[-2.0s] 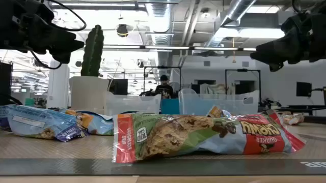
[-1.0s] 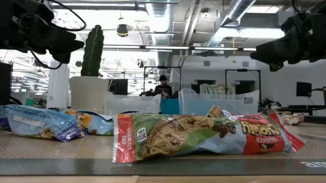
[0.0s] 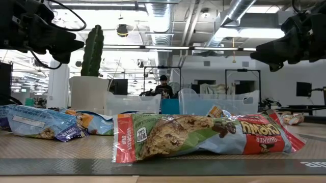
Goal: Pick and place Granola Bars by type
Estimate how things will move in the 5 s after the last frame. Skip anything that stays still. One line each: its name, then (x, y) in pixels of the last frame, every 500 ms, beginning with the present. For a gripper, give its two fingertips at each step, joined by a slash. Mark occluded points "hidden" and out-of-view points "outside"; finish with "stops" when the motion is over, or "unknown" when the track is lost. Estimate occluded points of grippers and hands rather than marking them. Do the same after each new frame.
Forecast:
orange granola bar: (69, 111) (69, 111) (69, 111) (69, 111) (69, 111) (69, 111) (69, 111) (69, 111) (70, 111) (80, 99) (90, 79)
robot's left gripper: (83, 45)/(76, 39) (81, 43)/(73, 37) (86, 57)/(83, 54) (88, 69)/(91, 67) (67, 93)/(74, 93) (68, 103)/(76, 104) (71, 107)/(85, 108) (71, 116)/(85, 118) (76, 118)/(81, 119) (82, 108)/(84, 108) (96, 73)/(98, 73)

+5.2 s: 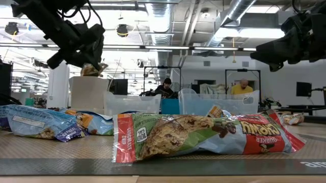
orange granola bar: (94, 70) (103, 77) (113, 84) (122, 91) hidden hidden hidden hidden hidden hidden hidden
robot's left gripper: (98, 70)/(100, 69) (121, 60)/(122, 60) (135, 80)/(136, 81) (131, 89)/(132, 90) (131, 89)/(133, 93) (132, 87)/(135, 91) (132, 75)/(134, 77) (111, 63)/(108, 60) (80, 56)/(72, 50) (85, 59)/(77, 54) (98, 76)/(88, 72)

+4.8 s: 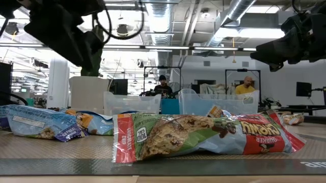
orange granola bar: (106, 123) (106, 123) (106, 123) (106, 123) (107, 122) (108, 121) (110, 121) (111, 121) stops
robot's left gripper: (92, 69)/(83, 65) (107, 89)/(96, 88) (117, 111)/(99, 115) (115, 122)/(101, 129) (114, 128)/(103, 133) (109, 131)/(105, 132) (127, 94)/(125, 94) (126, 78)/(124, 78) (126, 104)/(113, 105) (129, 123)/(116, 128) (119, 126)/(118, 127)

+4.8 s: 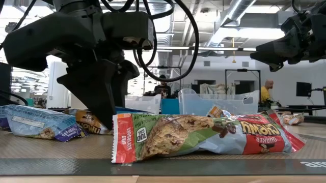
orange granola bar: (113, 121) (114, 120) (140, 84) (139, 47) (126, 49) (130, 67) (131, 87) (131, 104) (131, 110) stops
robot's left gripper: (122, 126)/(116, 128) (121, 126)/(120, 126) (145, 85)/(145, 85) (139, 48)/(139, 48) (125, 50)/(125, 50) (127, 62)/(128, 62) (130, 92)/(130, 92) (130, 95)/(132, 96) (131, 90)/(132, 93) (120, 60)/(120, 60) (70, 32)/(57, 25)

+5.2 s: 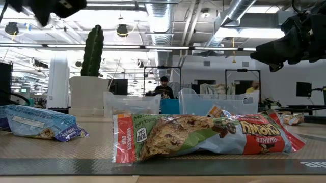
blue and purple granola bar: (39, 123) (39, 123) (39, 123) (39, 123) (38, 123) (41, 122) (75, 74) (129, 28) (153, 15) (161, 23) (170, 37)
robot's left gripper: (43, 24)/(23, 14) (46, 47)/(14, 34) (55, 102)/(8, 103) (53, 129)/(16, 137) (42, 131)/(31, 134) (41, 132)/(39, 133) (94, 62)/(93, 62) (157, 9)/(157, 8) (158, 19)/(158, 18) (165, 22)/(165, 22) (171, 34)/(172, 34)

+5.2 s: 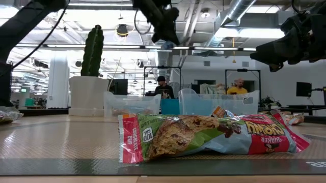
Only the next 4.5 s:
blue and purple granola bar: (173, 44) (175, 69) (176, 90) hidden hidden hidden hidden hidden hidden hidden
robot's left gripper: (177, 44)/(177, 44) (181, 70)/(181, 70) (182, 81)/(182, 81) (180, 84)/(182, 83) (181, 66)/(182, 65) (180, 36)/(181, 34) (159, 17)/(159, 15) (110, 22)/(110, 19) (66, 57)/(66, 54) (31, 82)/(32, 79)

